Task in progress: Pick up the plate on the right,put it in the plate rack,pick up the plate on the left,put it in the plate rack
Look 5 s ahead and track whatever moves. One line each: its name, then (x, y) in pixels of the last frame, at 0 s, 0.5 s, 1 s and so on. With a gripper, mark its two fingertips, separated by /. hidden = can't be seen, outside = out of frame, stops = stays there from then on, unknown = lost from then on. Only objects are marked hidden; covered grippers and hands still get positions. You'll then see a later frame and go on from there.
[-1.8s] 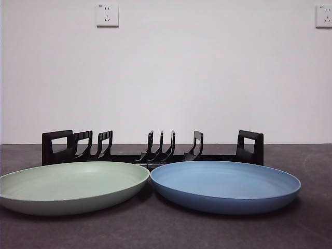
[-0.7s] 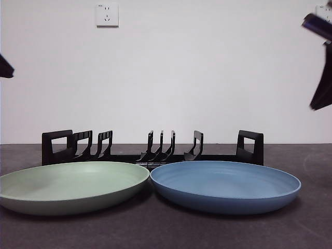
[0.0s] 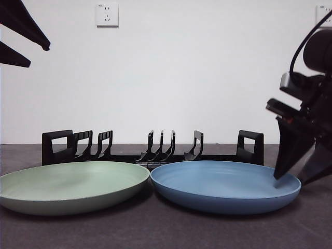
blue plate: (226, 187) (232, 155) (231, 109) (228, 73) (207, 71) (151, 63) (116, 50) (97, 60) (101, 88) (98, 108) (97, 117)
left gripper: (48, 48)/(29, 64) (80, 37)/(65, 52) (139, 70)/(134, 63) (189, 93)/(191, 73) (198, 80)/(198, 70) (171, 48)/(167, 43) (126, 16)/(120, 15) (103, 26)/(98, 25) (109, 55)/(103, 54) (110, 69)/(102, 73) (108, 57)/(96, 68)
right gripper: (276, 177)/(301, 185) (287, 152)/(292, 155) (285, 103)/(290, 106) (282, 62)/(289, 67) (277, 42)/(289, 50) (272, 0)/(285, 7) (275, 0)/(289, 6) (275, 0)/(289, 6) (275, 0)/(289, 6) (270, 2)/(288, 11) (240, 17)/(257, 32)

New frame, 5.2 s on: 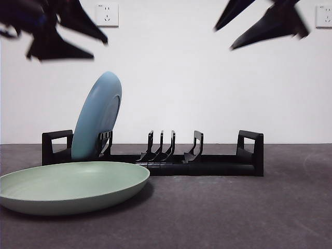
green plate: (73, 188) (73, 188) (73, 187) (80, 159) (158, 86) (165, 76) (182, 72) (209, 53) (196, 61) (197, 85) (192, 105)
left gripper: (106, 42)/(93, 57) outside outside outside (107, 3)/(112, 0) (148, 101)/(152, 74) (178, 84)/(178, 72) (220, 32)/(216, 28) (205, 22)/(200, 22) (207, 52)/(201, 52) (204, 76)/(199, 75)
right gripper: (216, 29)/(231, 48) (146, 133)/(165, 149) (139, 178)/(154, 185) (153, 151)/(158, 153) (216, 81)/(222, 83) (224, 68)/(229, 71) (237, 30)/(251, 40) (271, 0)/(287, 6) outside outside outside

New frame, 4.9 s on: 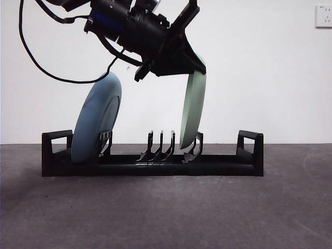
green plate: (193, 102) (188, 118) (195, 120) stops
left gripper: (205, 72)/(199, 72) (202, 91)/(196, 90) (205, 81)/(184, 93) outside (16, 17)/(0, 29) (13, 24)/(0, 37) (8, 31)/(0, 45) outside outside outside outside
right gripper: outside outside outside (293, 6)/(313, 0) (312, 11)/(326, 12) (327, 27)/(331, 33) (329, 33)/(331, 41) (330, 34)/(331, 42) (330, 34)/(331, 42) (330, 34)/(331, 42) outside

